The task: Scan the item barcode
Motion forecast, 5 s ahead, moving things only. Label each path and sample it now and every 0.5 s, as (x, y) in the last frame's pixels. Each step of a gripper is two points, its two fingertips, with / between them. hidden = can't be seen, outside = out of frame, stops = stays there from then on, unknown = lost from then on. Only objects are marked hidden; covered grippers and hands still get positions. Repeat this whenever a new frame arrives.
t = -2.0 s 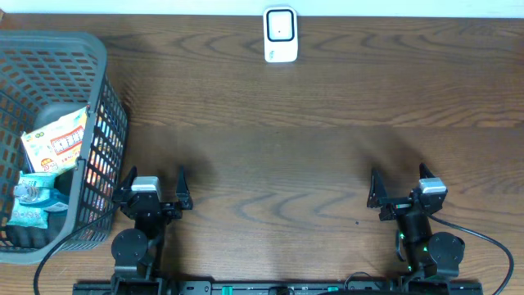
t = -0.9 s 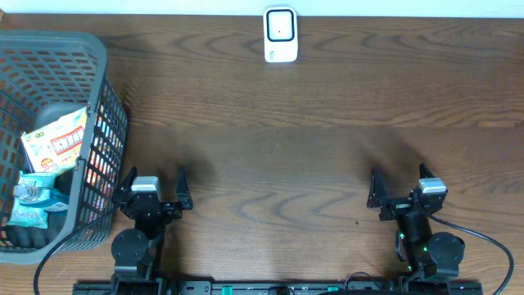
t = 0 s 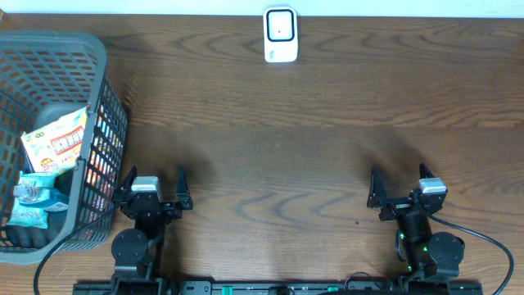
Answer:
robot's left gripper: (137, 168)/(180, 167) (137, 168)/(180, 167) (137, 168)/(180, 167) (137, 168)/(180, 167) (137, 168)/(180, 167) (144, 173)/(187, 174) (133, 149)/(181, 152) (132, 140)/(183, 145) (72, 134)/(122, 105) (11, 197)/(28, 145) (23, 226)/(28, 178)

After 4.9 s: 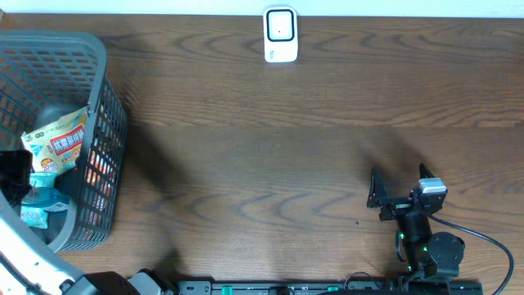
blue mouthwash bottle: (43, 197) (43, 197) (43, 197) (43, 200) (43, 199) (29, 165) (64, 114) (150, 81) (227, 109) (265, 138) (263, 143)
robot's left gripper: (18, 226)/(23, 176) (28, 221)/(33, 176) (35, 222)/(40, 186) (36, 218)/(40, 188) (39, 210)/(41, 195) (16, 179)/(16, 162) outside (133, 88)/(138, 73) (237, 109)/(249, 100) (253, 131)/(267, 127) (248, 136)/(270, 131)

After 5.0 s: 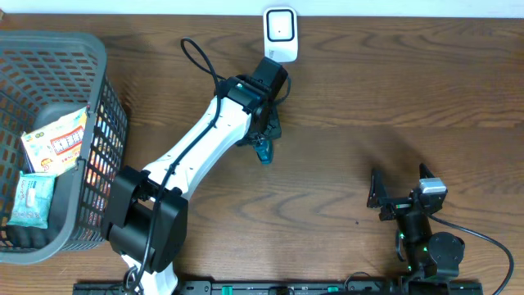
robot's left gripper: (248, 136)/(270, 131) (245, 136)/(272, 130) (246, 126)/(281, 120) (190, 82)/(240, 71) (20, 146)/(46, 96) (53, 180)/(67, 145) (77, 190)/(89, 161) (88, 189)/(96, 170) (92, 179)/(93, 176) (83, 175)/(84, 173) (34, 145)/(35, 142)

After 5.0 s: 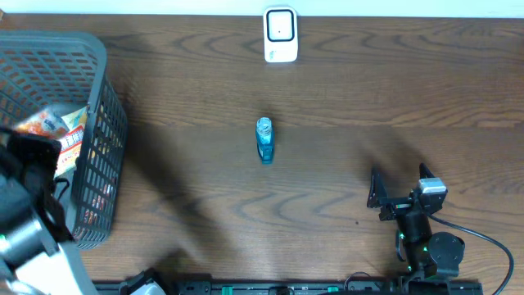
small orange tissue pack: (41, 128) (137, 94) (282, 111) (326, 151) (325, 163) (324, 172) (318, 178) stops
robot's left gripper: (34, 145)/(35, 142) (126, 98)/(127, 96) (282, 107)/(284, 108) (311, 147)/(313, 148) (307, 160)/(309, 161) (291, 154)/(323, 168) (281, 144)/(318, 160) (225, 116)/(275, 130) (63, 146)/(111, 114) (52, 179)/(80, 135) (53, 189)/(68, 143)

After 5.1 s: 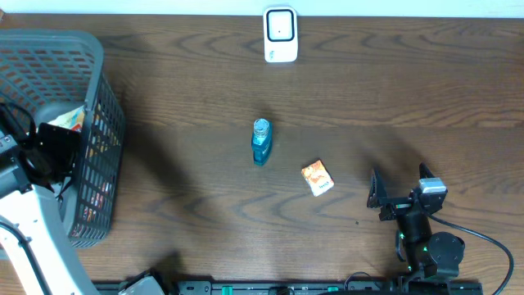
red candy bar: hidden hidden hidden hidden hidden hidden hidden (41, 153) (57, 126) (113, 128) (135, 138)
robot's left gripper: (55, 187)/(68, 141) (56, 182)/(68, 137) (57, 202)/(66, 159) (68, 208)/(79, 168) (91, 225)/(93, 188) (96, 223)/(92, 188) (94, 207)/(94, 205) (42, 159)/(42, 157) (61, 117)/(62, 116) (127, 122)/(128, 121) (142, 135)/(143, 134)

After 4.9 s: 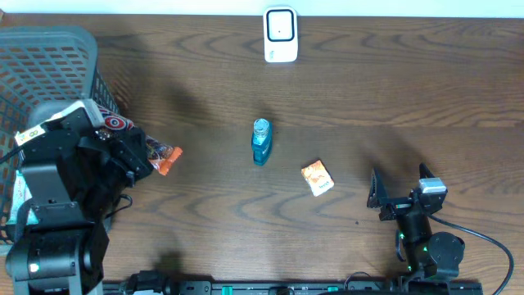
red candy bar: (130, 135) (148, 147) (173, 148) (193, 149) (209, 151) (228, 150) (234, 150) (242, 148) (231, 160) (240, 167) (240, 167)
robot's left gripper: (138, 133)/(140, 132) (154, 142)/(156, 141) (176, 143)/(178, 142) (197, 144)/(199, 144) (208, 146)/(210, 146) (233, 143)/(235, 143) (245, 144)/(246, 144) (247, 148)/(249, 148) (231, 162)/(235, 160) (225, 179)/(248, 165) (200, 154)/(236, 136)

